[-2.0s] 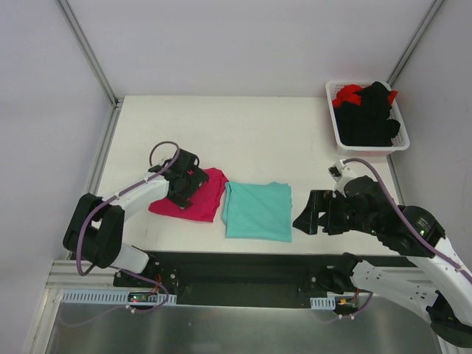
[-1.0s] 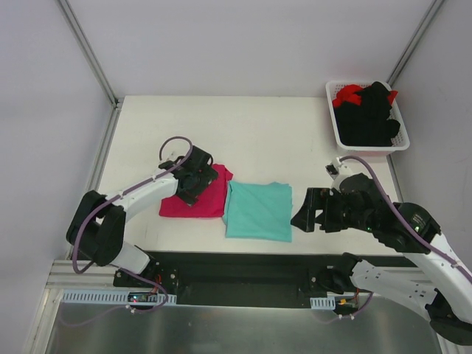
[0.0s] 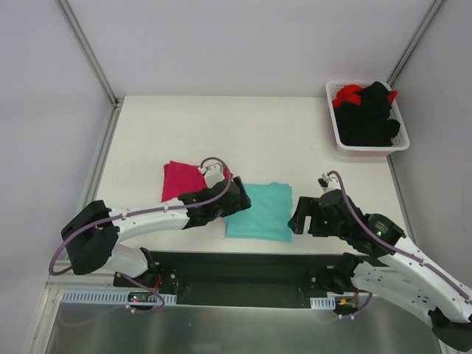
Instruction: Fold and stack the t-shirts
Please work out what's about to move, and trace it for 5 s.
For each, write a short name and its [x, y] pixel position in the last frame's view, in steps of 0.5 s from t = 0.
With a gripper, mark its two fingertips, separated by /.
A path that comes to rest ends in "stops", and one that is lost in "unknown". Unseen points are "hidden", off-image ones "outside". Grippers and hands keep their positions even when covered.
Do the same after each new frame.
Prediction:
robot's left gripper: [226, 207]/[249, 200] [231, 196]/[255, 196] [224, 190]/[248, 193] [228, 195]/[251, 199] [230, 197]/[253, 200] [227, 199]/[250, 201] [226, 199]/[249, 201] [230, 202]/[253, 203] [231, 202]/[254, 203] [229, 207]/[252, 207] [229, 207]/[252, 207]
robot's right gripper: [289, 223]/[312, 224] [291, 224]/[314, 225] [291, 226]/[314, 227] [291, 225]/[314, 227] [292, 227]/[316, 228] [292, 227]/[316, 229] [293, 227]/[316, 229] [294, 228]/[317, 230] [297, 228]/[321, 230] [292, 221]/[314, 222] [284, 223]/[304, 225]

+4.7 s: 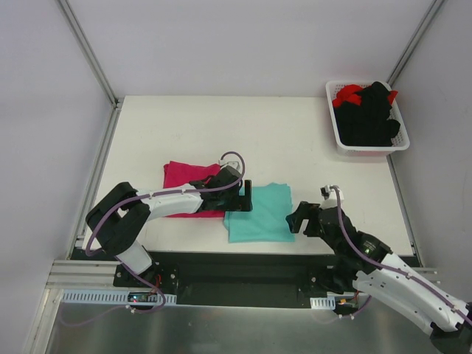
folded teal t-shirt: [260, 214] [260, 214] [260, 214] [260, 215] [260, 215] [260, 215] [259, 215] [258, 209] [254, 201] [247, 194] [237, 187]
robot's left gripper: [229, 207]/[252, 207] [229, 207]/[252, 208] [230, 208]/[250, 208] [231, 210]/[247, 209] [231, 212]/[240, 212] [233, 213]/[236, 213] [234, 212]/[235, 212] [234, 206]/[234, 206] [230, 192]/[230, 192] [224, 187]/[225, 187] [212, 173]/[212, 173]
robot's right gripper: [287, 217]/[309, 218] [283, 222]/[302, 224] [277, 221]/[296, 223] [277, 220]/[295, 221] [272, 215]/[290, 216] [277, 217]/[285, 217] [280, 217]/[280, 217] [279, 210]/[279, 210] [276, 199]/[276, 199] [272, 192]/[272, 192] [263, 187]/[263, 187]

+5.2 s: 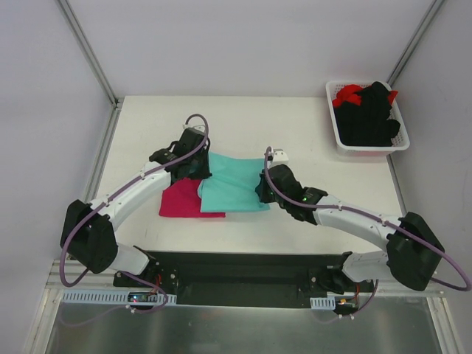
folded teal t-shirt: [233, 184] [218, 184] [204, 185] [198, 189] [195, 190] [195, 190] [193, 188] [192, 184] [193, 184] [194, 188] [194, 191]
robot's left gripper: [207, 173]/[208, 173] [193, 170]/[194, 170] [180, 173]/[181, 172] [171, 180]/[171, 180] [170, 182]/[170, 182] [170, 180]/[171, 180] [170, 178]/[171, 178] [170, 168]/[171, 168] [171, 170]/[171, 170] [171, 182]/[171, 182] [169, 183]/[170, 183]
robot's right gripper: [258, 188]/[258, 188] [241, 188]/[241, 188] [228, 191]/[228, 191] [221, 193]/[221, 193] [219, 195]/[219, 195] [218, 196]/[218, 196] [218, 196]/[218, 196] [217, 187]/[217, 187] [217, 189]/[217, 189] [217, 191]/[217, 191] [216, 199]/[216, 199]

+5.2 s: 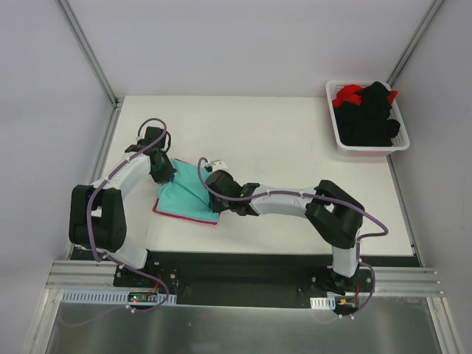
robot's left gripper: [170, 180]/[170, 179] [166, 179]/[172, 176] [152, 169]/[176, 158] [179, 182]/[202, 174] [179, 171]/[201, 161] [171, 166]/[192, 155] [178, 164]/[198, 152] [171, 169]/[190, 155] [164, 166]/[185, 152] [154, 191]/[176, 177] [155, 196]/[178, 182]
robot's right gripper: [211, 204]/[211, 204] [206, 210]/[222, 205] [206, 198]/[225, 190] [228, 179]/[244, 175] [234, 170]/[234, 170] [227, 177]/[227, 177] [231, 182]/[231, 182] [236, 183]/[236, 183] [220, 193]/[228, 190] [221, 200]/[221, 200] [207, 205]/[208, 205]

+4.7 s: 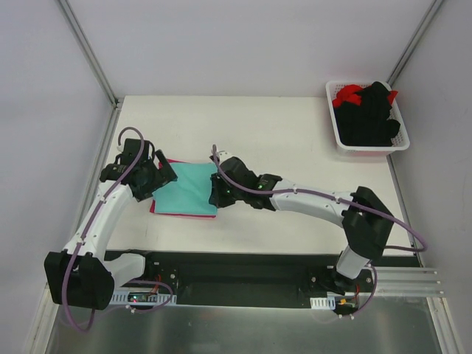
robot's left gripper: [153, 193]/[175, 178] [158, 200]/[180, 186] [161, 199]/[182, 185] [162, 199]/[183, 185] [186, 200]/[206, 187] [189, 206]/[207, 192] [187, 211]/[205, 197] [187, 208]/[206, 194] [187, 201]/[206, 187] [216, 198]/[238, 190] [228, 196]/[253, 190]
robot's right gripper: [210, 201]/[210, 201] [209, 207]/[209, 207] [210, 216]/[210, 216] [211, 212]/[211, 212] [221, 176]/[221, 176] [221, 166]/[221, 166] [218, 161]/[218, 161] [218, 178]/[218, 178] [221, 174]/[221, 174] [251, 160]/[264, 157] [298, 179]/[319, 178]

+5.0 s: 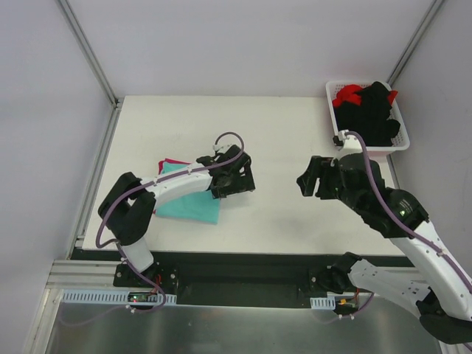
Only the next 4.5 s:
folded crimson t-shirt: [187, 189] [187, 189] [186, 189] [182, 190] [179, 190] [165, 193] stops
folded teal t-shirt: [190, 192] [190, 192] [188, 193] [184, 193] [180, 194] [167, 195] stops
robot's left gripper: [227, 195]/[252, 190] [219, 199]/[243, 193] [239, 185]/[265, 182] [226, 184]/[250, 182] [212, 188]/[235, 184] [192, 182]/[216, 176] [183, 173]/[208, 165] [166, 209]/[191, 199] [164, 222]/[189, 211] [159, 236]/[183, 225]
robot's right gripper: [299, 179]/[320, 179] [303, 185]/[324, 185] [306, 187]/[327, 188] [313, 190]/[335, 190] [313, 190]/[335, 191] [312, 190]/[334, 191] [311, 190]/[333, 191] [308, 191]/[330, 192] [307, 195]/[328, 196] [307, 197]/[329, 198]

